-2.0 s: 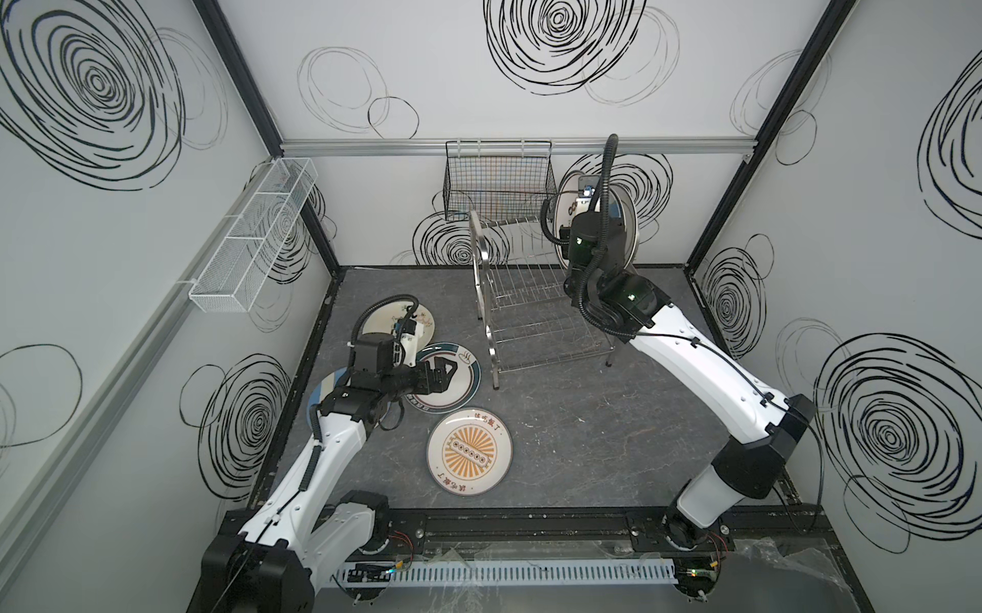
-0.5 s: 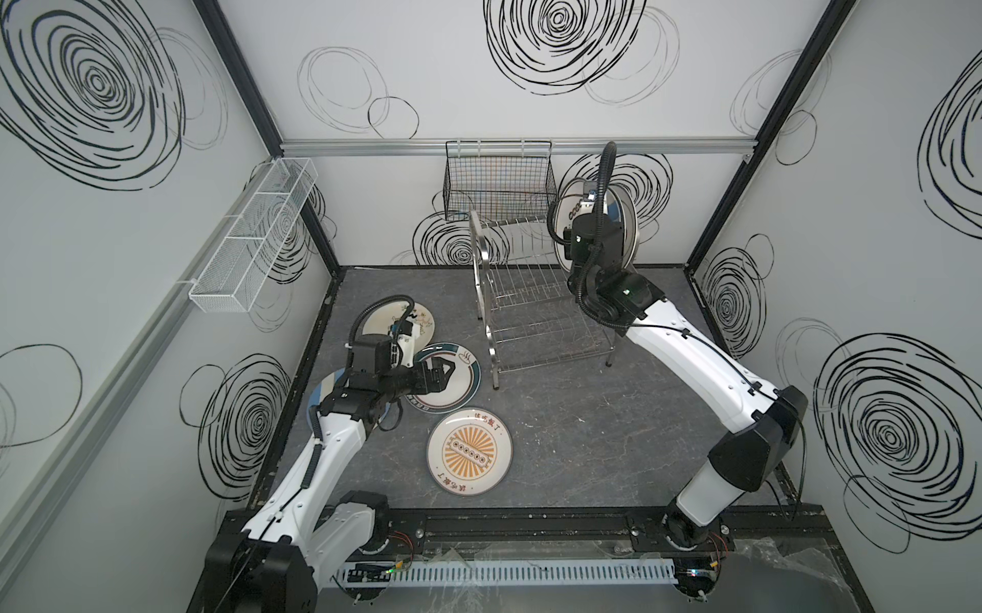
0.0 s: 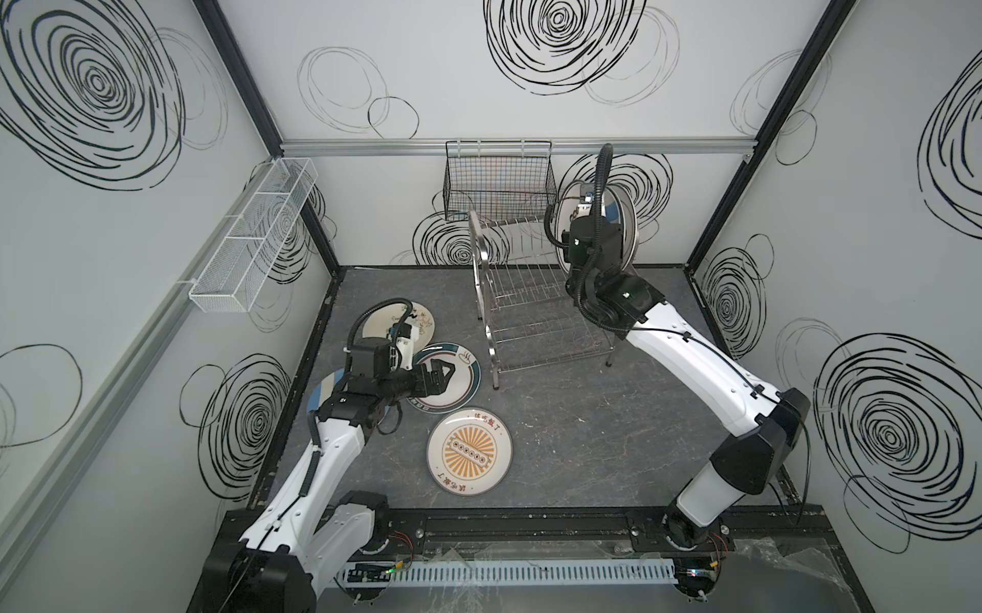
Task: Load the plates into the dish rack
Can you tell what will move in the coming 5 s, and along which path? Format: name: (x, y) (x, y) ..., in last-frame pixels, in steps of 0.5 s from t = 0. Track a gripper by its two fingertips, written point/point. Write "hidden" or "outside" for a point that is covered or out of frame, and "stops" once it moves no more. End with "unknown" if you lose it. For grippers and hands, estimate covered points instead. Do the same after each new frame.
robot's left gripper: (425, 367)/(454, 367) (424, 366)/(453, 366) (424, 366)/(453, 366) (424, 366)/(453, 366) (424, 367)/(453, 366) (423, 367)/(452, 366) (420, 378)/(451, 372) (435, 398)/(467, 393) (427, 419)/(460, 411) (433, 434)/(462, 423) (438, 437)/(467, 427)
robot's right gripper: (597, 218)/(600, 218) (599, 207)/(603, 206) (600, 205)/(603, 205) (590, 209)/(594, 208) (585, 214)/(588, 213) (585, 218)/(597, 217) (569, 219)/(607, 214) (565, 342)/(592, 331) (528, 448)/(549, 442) (512, 457)/(531, 453) (506, 453)/(523, 451)

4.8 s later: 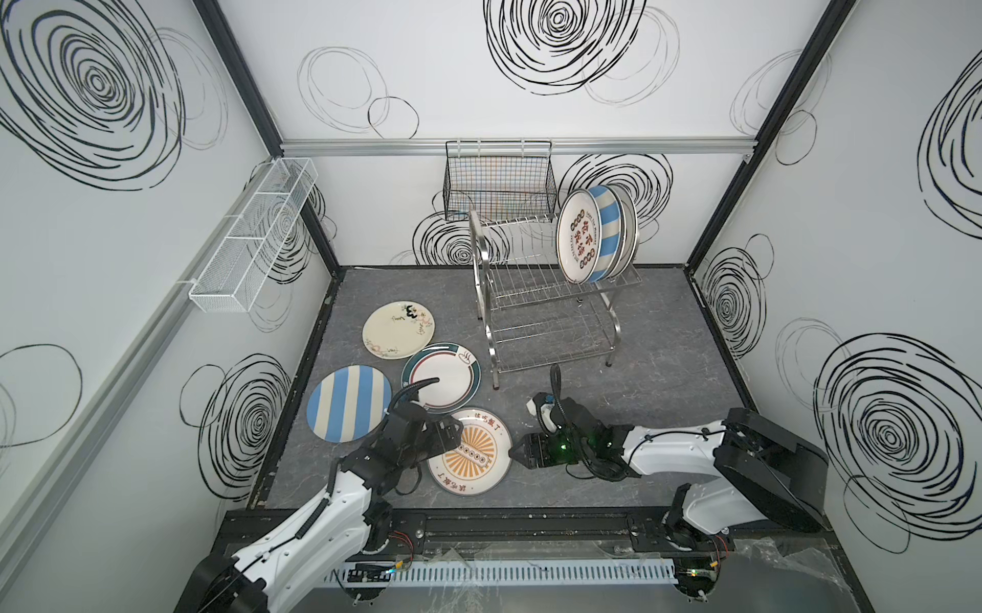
orange sunburst plate: (469, 451) (476, 451) (486, 452) (493, 449) (513, 426) (526, 418) (551, 325) (563, 248) (568, 211) (574, 213) (567, 217)
robot's left gripper: (436, 436)/(465, 425) (444, 438)/(473, 429) (455, 442)/(485, 438) (462, 444)/(493, 442) (464, 425)/(495, 424) (435, 380)/(465, 375) (431, 375)/(460, 374) (438, 375)/(468, 378) stops
robot's right gripper: (509, 456)/(527, 453) (506, 452)/(521, 451) (517, 450)/(522, 451) (525, 446)/(527, 446) (547, 427)/(548, 427) (562, 413)/(563, 412) (590, 328)/(592, 328) (606, 240)/(609, 239) (605, 221)/(609, 221) (598, 231)/(601, 232) (597, 230)/(600, 231)

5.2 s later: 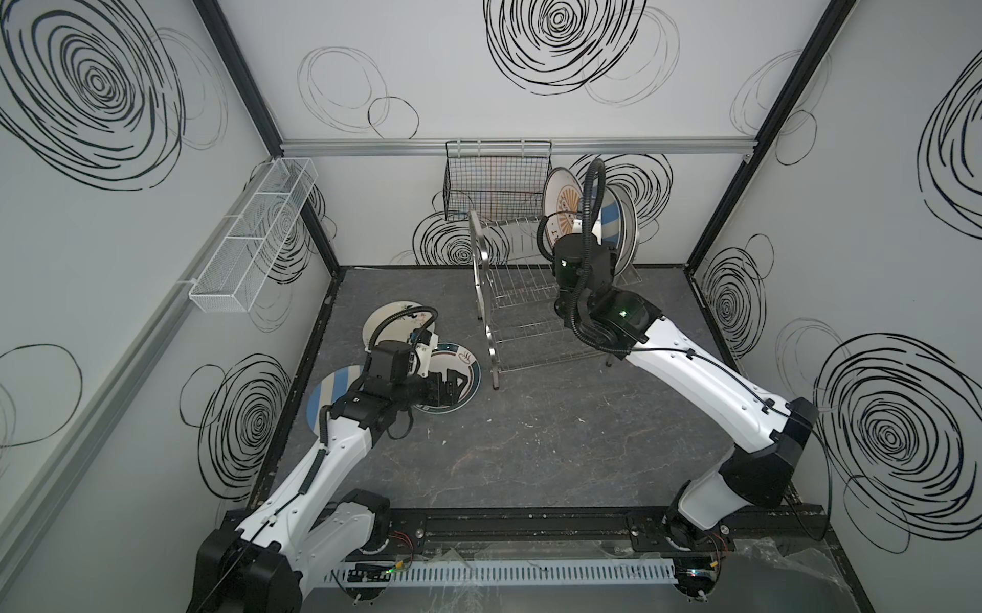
orange sunburst plate: (563, 218) (563, 219) (562, 224) (560, 230) (561, 233) (564, 236) stops
robot's left gripper: (437, 374)/(467, 378) (437, 374)/(467, 379) (438, 374)/(469, 379) (439, 374)/(469, 378) (439, 374)/(469, 378) (441, 371)/(471, 375) (453, 370)/(481, 372) (468, 364)/(496, 372) (492, 359)/(520, 373) (507, 372)/(534, 389) (503, 369)/(532, 383)
robot's right gripper: (590, 231)/(593, 231) (591, 231)/(594, 231) (586, 239)/(589, 239) (584, 243)/(587, 243) (566, 231)/(578, 233) (565, 231)/(583, 232) (551, 218)/(586, 215) (564, 346)/(590, 328) (565, 378)/(591, 360) (571, 375)/(597, 360) (581, 370)/(607, 357)

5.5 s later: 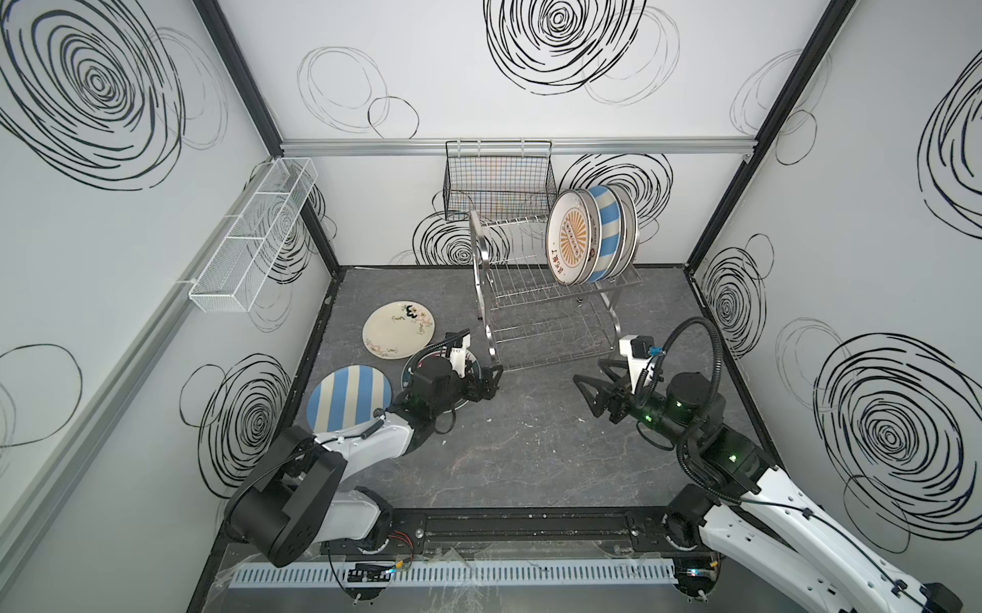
orange sunburst plate: (569, 238) (573, 238) (581, 239) (589, 242) stops
green-rimmed white plate: (440, 377) (440, 377) (440, 377) (440, 377) (441, 378) (455, 392) (479, 416) stops
white plate with red characters: (578, 236) (582, 236) (590, 237) (598, 239) stops
robot's left gripper: (475, 361)/(504, 368) (496, 368)/(523, 382) (527, 378)/(552, 399) (464, 358)/(496, 364) (457, 383)/(488, 386) (477, 402)/(507, 410) (507, 439)/(536, 450) (463, 391)/(496, 390) (429, 402)/(459, 394) (434, 401)/(463, 393) (443, 410)/(474, 405)
robot's right gripper: (573, 378)/(597, 363) (576, 378)/(599, 363) (579, 379)/(603, 365) (550, 417)/(570, 406) (544, 420)/(563, 410) (547, 421)/(568, 415) (551, 431)/(572, 430) (539, 444)/(557, 446) (511, 443)/(532, 447) (504, 432)/(520, 437) (507, 429)/(514, 433)

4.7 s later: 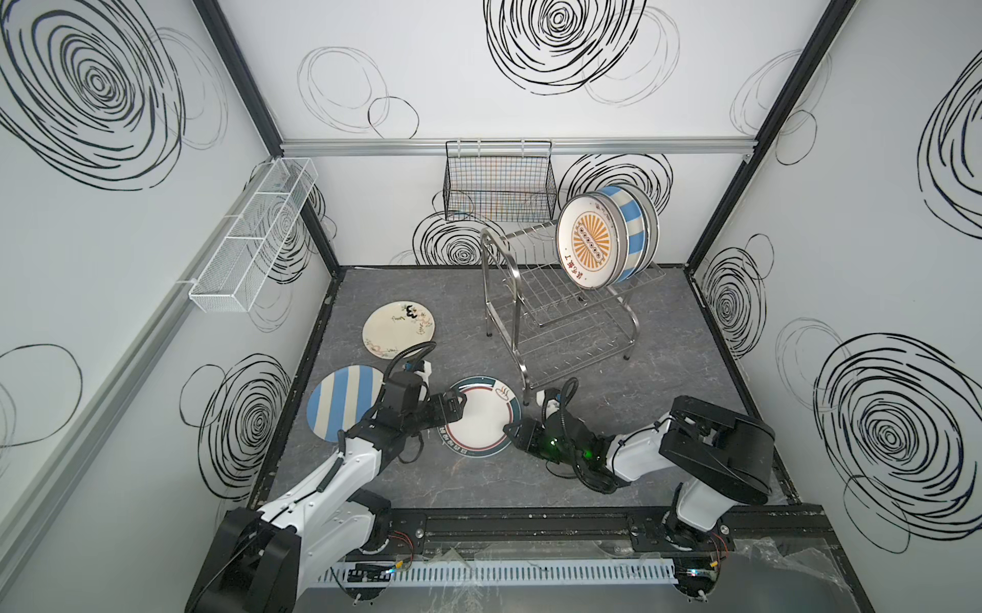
green-rimmed white plate: (479, 417) (477, 417) (480, 421) (492, 409) (510, 383) (563, 311) (597, 231) (583, 229) (577, 230) (573, 234) (571, 238)
robot's left gripper: (438, 403)/(467, 396) (444, 416)/(475, 412) (443, 407)/(474, 405) (430, 374)/(461, 371) (410, 365)/(440, 357) (405, 370)/(434, 361) stops
robot's right gripper: (505, 429)/(516, 434) (509, 430)/(512, 432) (513, 431)/(514, 431) (528, 418)/(529, 418) (549, 390)/(551, 390) (610, 326)/(612, 326) (636, 247)/(639, 247) (607, 239)/(609, 239) (608, 238)/(611, 239) (603, 244)/(605, 244) (597, 248)/(600, 249)

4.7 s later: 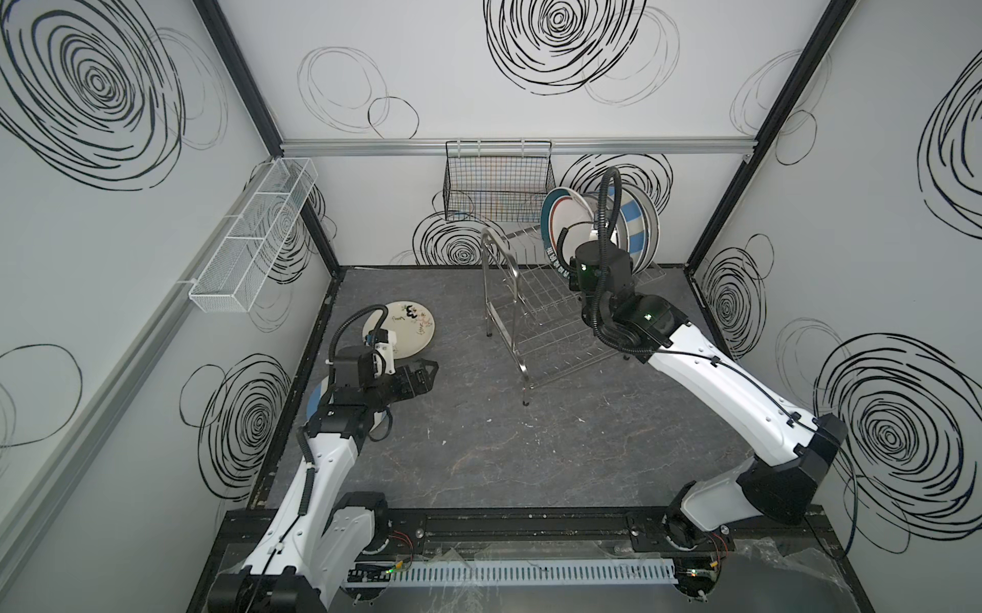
blue striped plate: (348, 403) (348, 403) (348, 403) (348, 403) (348, 403) (347, 404) (351, 406) (384, 412) (425, 421) (443, 425) (443, 426)
robot's left gripper: (408, 371)/(436, 364) (406, 371)/(434, 364) (399, 372)/(429, 363) (384, 377)/(418, 365) (384, 383)/(419, 370) (375, 400)/(407, 382) (387, 401)/(417, 383) (429, 411)/(457, 396) (468, 425)/(497, 415) (485, 402)/(515, 398) (412, 397)/(442, 383)
robot's right gripper: (599, 247)/(601, 247) (595, 249)/(605, 250) (588, 247)/(615, 248) (547, 285)/(585, 273) (529, 422)/(551, 400) (524, 450)/(544, 426) (522, 448)/(542, 425) (535, 433)/(557, 416) (529, 451)/(550, 442) (532, 456)/(550, 455) (482, 456)/(502, 456)

